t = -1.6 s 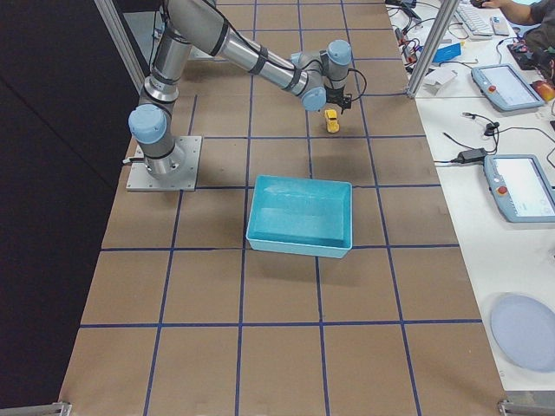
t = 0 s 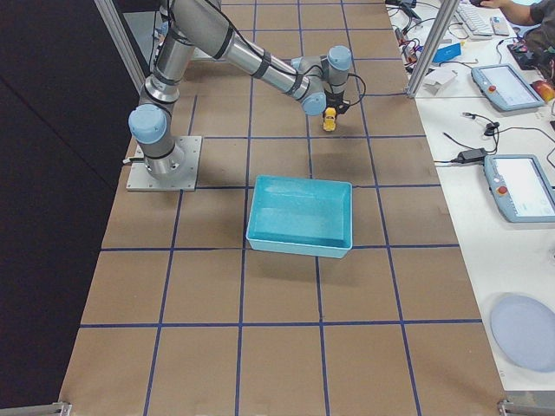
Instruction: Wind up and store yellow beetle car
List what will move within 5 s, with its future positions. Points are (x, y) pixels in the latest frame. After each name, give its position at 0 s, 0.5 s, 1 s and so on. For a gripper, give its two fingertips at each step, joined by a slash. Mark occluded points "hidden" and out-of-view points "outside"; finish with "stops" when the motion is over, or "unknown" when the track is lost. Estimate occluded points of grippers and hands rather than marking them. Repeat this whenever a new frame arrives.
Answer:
yellow toy beetle car: (330, 120) (326, 126) (323, 132) (320, 139) (307, 164) (294, 193) (287, 210) (286, 219) stops
robot's right gripper: (325, 116)/(335, 117) (333, 105)/(343, 108) (337, 121)/(347, 128) (321, 130)/(326, 140) (296, 175)/(295, 187) (291, 194)/(289, 205) (286, 205)/(284, 217) (288, 211)/(285, 223) (296, 200)/(292, 223) (304, 158)/(302, 181) (308, 100)/(304, 121)

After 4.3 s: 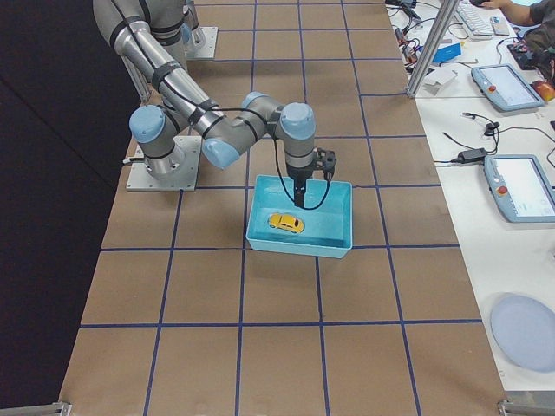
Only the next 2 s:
robot's right gripper: (300, 182)/(298, 205) (308, 127)/(305, 149) (307, 79)/(302, 98) (300, 67)/(295, 85) (297, 64)/(292, 81)

